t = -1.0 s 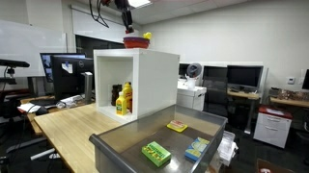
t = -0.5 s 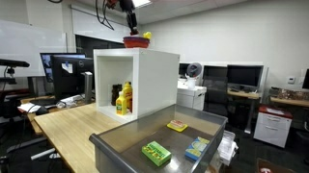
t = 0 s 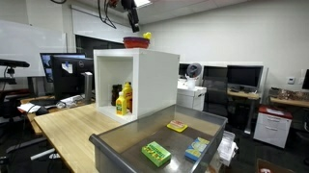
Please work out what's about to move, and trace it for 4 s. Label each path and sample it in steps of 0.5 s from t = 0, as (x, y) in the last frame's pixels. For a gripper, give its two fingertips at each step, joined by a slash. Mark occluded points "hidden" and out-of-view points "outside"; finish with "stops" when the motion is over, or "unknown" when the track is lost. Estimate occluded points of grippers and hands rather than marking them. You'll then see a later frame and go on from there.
gripper: (138, 31)/(135, 32) (138, 25)/(136, 27) (139, 20)/(137, 23) (140, 22)/(136, 26) (138, 29)/(132, 33) (134, 29)/(127, 34) (133, 40)/(126, 44) (134, 47)/(126, 51) (134, 46)/(127, 51)

